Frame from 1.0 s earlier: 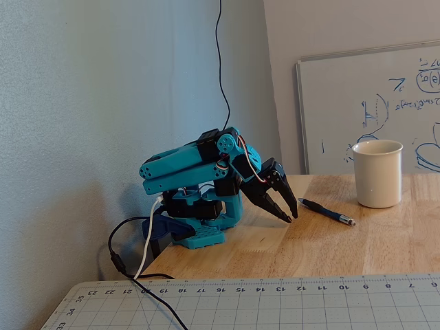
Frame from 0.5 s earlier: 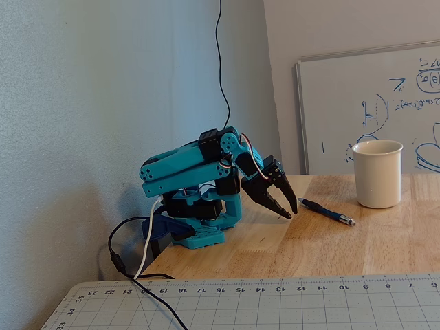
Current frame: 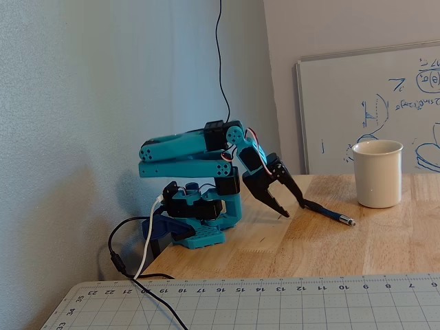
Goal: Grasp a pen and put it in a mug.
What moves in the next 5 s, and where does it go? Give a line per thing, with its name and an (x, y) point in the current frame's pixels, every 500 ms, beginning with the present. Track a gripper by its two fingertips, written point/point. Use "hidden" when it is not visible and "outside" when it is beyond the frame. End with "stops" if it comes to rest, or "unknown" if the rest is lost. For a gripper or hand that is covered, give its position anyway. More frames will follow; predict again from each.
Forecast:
dark blue pen: (327, 212) (327, 212) (327, 212) (327, 212) (323, 213) (309, 216) (317, 204) (335, 163) (354, 118) (369, 77) (383, 108)
black gripper: (288, 217)/(304, 208) (296, 210)/(317, 198) (300, 211)/(323, 199) (299, 217)/(323, 206) (300, 219)/(322, 208) (303, 217)/(314, 213) (308, 205)/(315, 202) (328, 166)/(332, 163) (351, 124)/(352, 122) (370, 85)/(368, 83) (384, 112)/(382, 111)

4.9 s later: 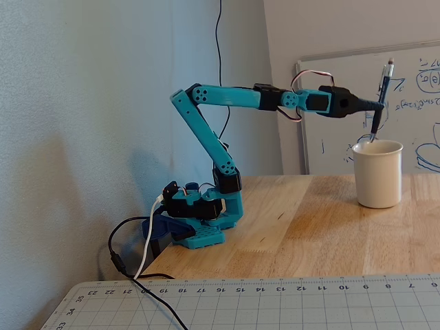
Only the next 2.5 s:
dark blue pen: (382, 101) (389, 135) (384, 164) stops
black gripper: (384, 107)/(382, 105) (387, 135)/(386, 133) (388, 113)/(382, 107) (362, 145)/(360, 139) (337, 176)/(338, 170) (311, 208)/(316, 201)

